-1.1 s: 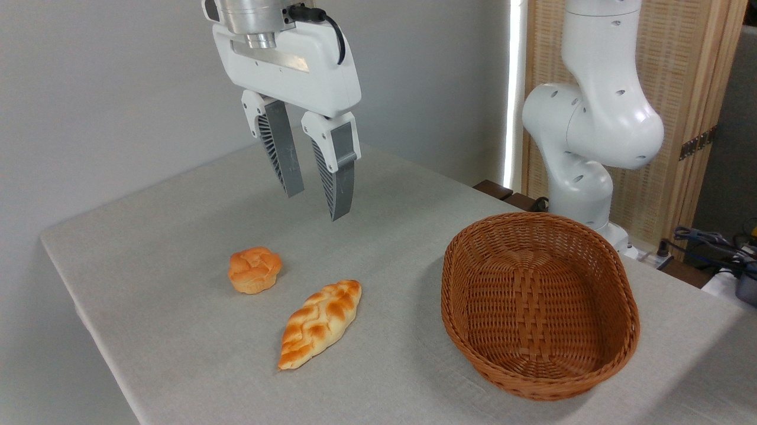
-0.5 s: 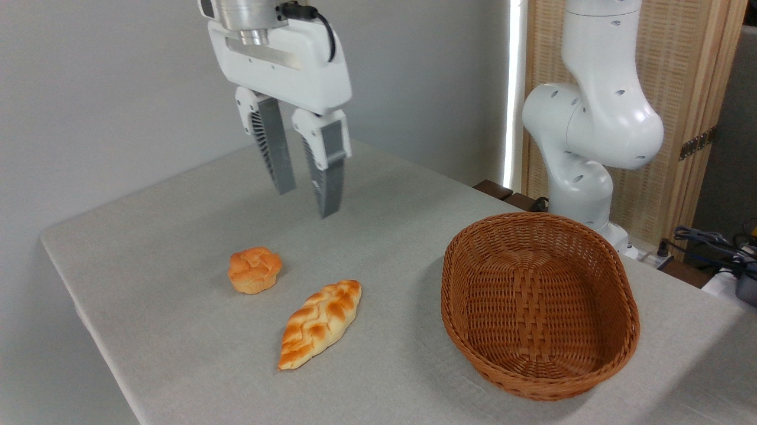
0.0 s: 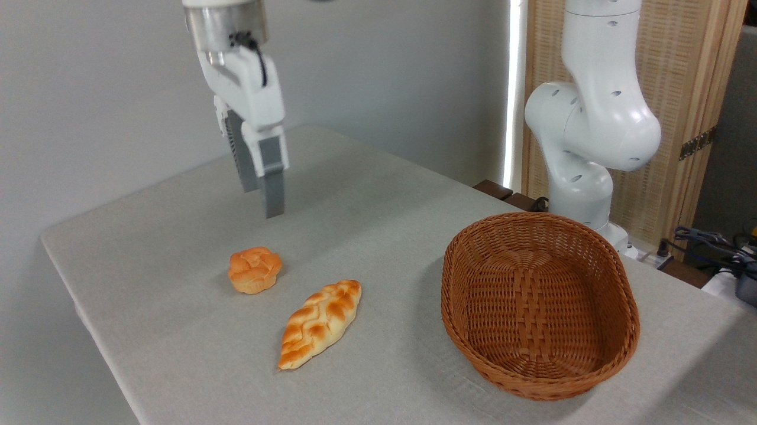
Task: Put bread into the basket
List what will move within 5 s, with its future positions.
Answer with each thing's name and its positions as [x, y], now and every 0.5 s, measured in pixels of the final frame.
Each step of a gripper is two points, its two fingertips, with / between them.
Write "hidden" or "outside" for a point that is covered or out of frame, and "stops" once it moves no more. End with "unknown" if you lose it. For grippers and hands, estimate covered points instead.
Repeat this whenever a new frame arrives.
small round bread bun: [254, 269] [252, 267] [246, 263] [246, 265] [248, 264] [277, 235] [322, 189] [439, 209] [484, 231] [498, 241] [503, 245]
robot gripper: [274, 215]/[251, 190] [261, 249]/[250, 221] [251, 282]/[243, 253] [251, 281]/[244, 257] [252, 277]/[247, 260] [282, 243]/[275, 231] [329, 195]/[321, 184] [445, 217]/[439, 205] [485, 239]/[486, 225] [496, 250]/[504, 232] [501, 257]/[510, 236]

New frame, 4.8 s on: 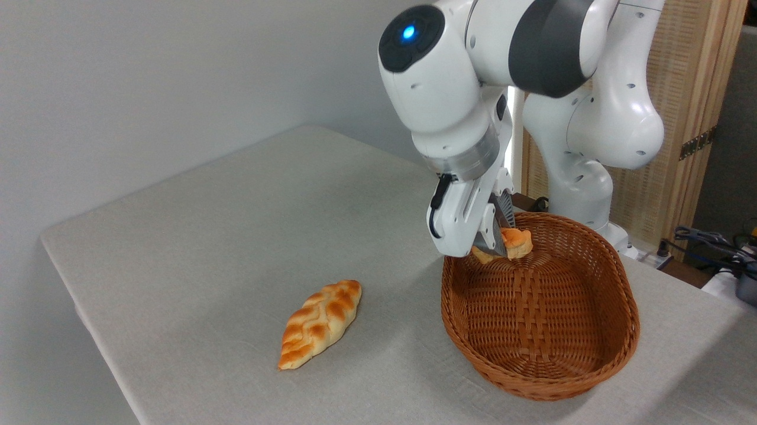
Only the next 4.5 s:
small round bread bun: [502, 244] [505, 246] [518, 250] [525, 250] stops
robot gripper: [499, 255]/[509, 235] [503, 259]/[512, 237] [503, 273]/[517, 229] [487, 273]/[506, 220] [403, 229]/[427, 182] [372, 214]/[361, 170] [337, 209]/[306, 171] [327, 213]/[292, 183] [319, 214]/[282, 186] [321, 217]/[283, 191]

